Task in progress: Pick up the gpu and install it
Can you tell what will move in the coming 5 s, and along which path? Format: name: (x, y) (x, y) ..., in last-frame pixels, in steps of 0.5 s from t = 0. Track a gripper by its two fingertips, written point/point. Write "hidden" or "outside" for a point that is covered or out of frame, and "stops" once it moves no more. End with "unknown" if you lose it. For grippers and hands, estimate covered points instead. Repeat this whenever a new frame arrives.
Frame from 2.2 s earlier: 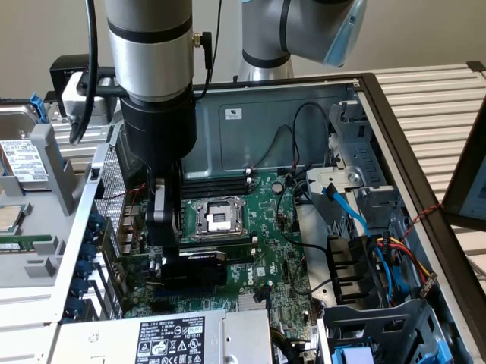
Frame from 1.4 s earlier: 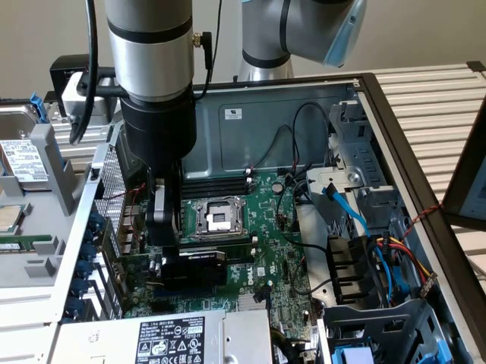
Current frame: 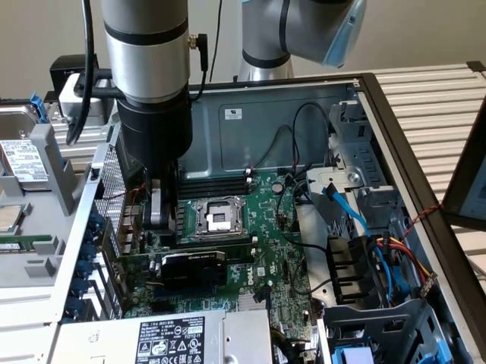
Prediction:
gripper: (176, 254)/(176, 255) (171, 260)/(171, 260) (174, 261)/(174, 262) (175, 264)/(175, 264) stops

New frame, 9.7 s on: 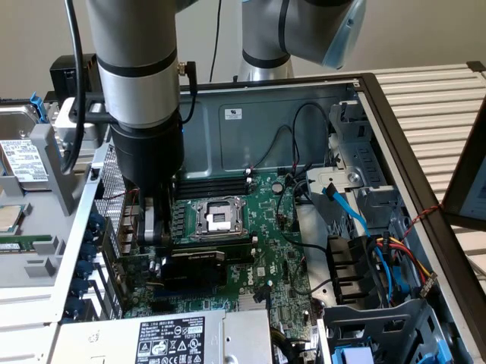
gripper: (171, 268)/(171, 268) (171, 268)/(171, 269) (171, 269)/(171, 270) (171, 269)/(171, 270) (172, 269)/(172, 270) (173, 267)/(173, 268) (174, 265)/(174, 265) (184, 265)/(184, 265) (196, 263)/(196, 263) stops

